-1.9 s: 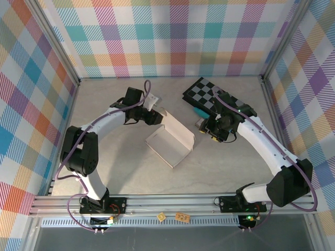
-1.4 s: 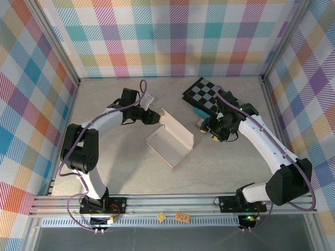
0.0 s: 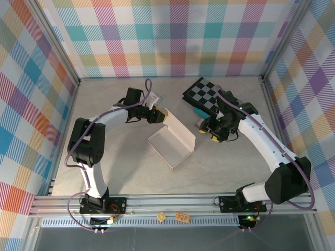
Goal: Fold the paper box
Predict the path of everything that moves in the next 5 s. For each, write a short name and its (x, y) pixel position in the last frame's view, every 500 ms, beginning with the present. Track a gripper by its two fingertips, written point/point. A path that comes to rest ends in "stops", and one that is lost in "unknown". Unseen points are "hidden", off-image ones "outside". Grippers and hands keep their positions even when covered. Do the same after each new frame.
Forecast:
white paper box: (173, 138) (177, 137) (172, 133) (166, 126) (162, 122) (162, 122) (161, 120) (160, 115) stops
robot's left gripper: (164, 114)/(167, 117) (167, 118)/(167, 118) (157, 115)/(157, 115) (145, 109)/(145, 109) (145, 108)/(145, 108) (144, 108)/(144, 108) (144, 106)/(144, 106) (144, 100)/(144, 100) (144, 104)/(144, 104) (143, 106)/(143, 106) (145, 108)/(145, 108)
robot's right gripper: (202, 132)/(211, 137) (201, 132)/(210, 137) (201, 130)/(208, 135) (190, 115)/(196, 116) (186, 115)/(191, 115) (182, 120)/(187, 119) (182, 120)/(183, 119) (179, 112)/(179, 112) (178, 112)/(179, 112) (178, 112)/(178, 112) (176, 116)/(181, 116)

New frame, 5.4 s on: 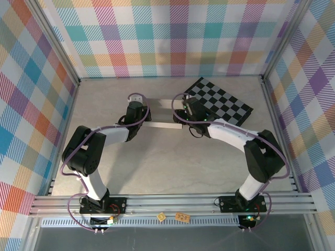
white paper box: (163, 113) (165, 113) (166, 114) (167, 115) (169, 118) (171, 118) (171, 121) (172, 123) stops
robot's left gripper: (146, 108)/(146, 108) (148, 108)/(148, 108) (149, 108)/(149, 108) (150, 108)/(150, 108) (145, 117)/(151, 116) (136, 124)/(143, 121) (137, 116)/(144, 113) (139, 119)/(145, 116) (142, 119)/(149, 116) (151, 117)/(156, 114) (152, 120)/(157, 117)
robot's right gripper: (176, 115)/(185, 115) (177, 99)/(183, 108) (169, 98)/(170, 107) (168, 103)/(168, 105) (168, 107)/(168, 108) (171, 117)/(171, 117) (172, 125)/(172, 125) (174, 124)/(177, 134) (192, 108)/(200, 119) (193, 108)/(199, 113) (190, 110)/(195, 114)

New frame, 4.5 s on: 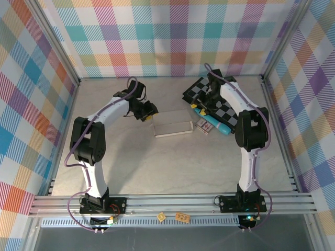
robot's left gripper: (151, 117)/(156, 114) (152, 120)/(157, 117) (154, 122)/(157, 120) (156, 124)/(157, 123) (155, 125)/(157, 124) (154, 127)/(156, 126) (151, 128)/(156, 126) (151, 127)/(155, 125) (153, 128)/(155, 127) stops
robot's right gripper: (193, 108)/(199, 113) (190, 110)/(195, 114) (188, 115)/(192, 119) (188, 120)/(191, 122) (189, 122)/(193, 124) (190, 122)/(196, 124) (190, 127)/(195, 129) (189, 127)/(194, 129) (188, 127)/(192, 129) (188, 127)/(190, 129) (188, 127)/(189, 128)

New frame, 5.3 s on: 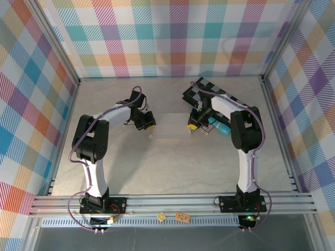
white paper box: (171, 125) (170, 127) (167, 121) stops
robot's left gripper: (154, 127)/(155, 126) (151, 128)/(156, 127) (148, 122)/(154, 120) (146, 124)/(151, 122) (148, 119)/(152, 117) (150, 123)/(152, 122) (150, 124)/(151, 123) (149, 125)/(149, 125) (148, 125)/(148, 125) (144, 125)/(146, 124) (148, 99)/(152, 98)
robot's right gripper: (188, 128)/(189, 128) (187, 128)/(188, 128) (186, 128)/(187, 128) (185, 127)/(187, 128) (185, 125)/(189, 127) (184, 121)/(191, 125) (181, 120)/(188, 124) (182, 119)/(189, 124) (176, 117)/(182, 122) (171, 119)/(174, 122) (179, 118)/(181, 123)

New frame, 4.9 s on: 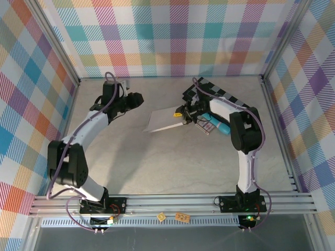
white paper box: (166, 119) (174, 129) (181, 139) (184, 142) (186, 142) (186, 142) (180, 141) (177, 143) stops
robot's left gripper: (139, 101)/(143, 99) (170, 126)/(173, 132) (163, 144)/(165, 154) (166, 143)/(168, 153) (168, 142)/(170, 152) (170, 143)/(172, 148) (165, 143)/(167, 148) (161, 144)/(162, 149) stops
robot's right gripper: (175, 116)/(178, 121) (188, 131)/(191, 137) (191, 137)/(193, 143) (192, 139)/(194, 145) (193, 139)/(195, 145) (197, 131)/(201, 143) (212, 116)/(217, 123) (203, 126)/(209, 125) (195, 132)/(199, 129) (196, 131)/(198, 129) (195, 131)/(196, 130)

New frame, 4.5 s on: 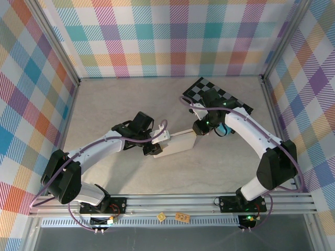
robot's left gripper: (160, 144)/(161, 149) (159, 144)/(161, 149) (159, 144)/(161, 149) (159, 143)/(161, 148) (158, 142)/(160, 148) (158, 142)/(160, 148) (158, 142)/(160, 147) (158, 141)/(160, 147) (154, 133)/(160, 141) (149, 128)/(156, 133) (147, 123)/(154, 126)

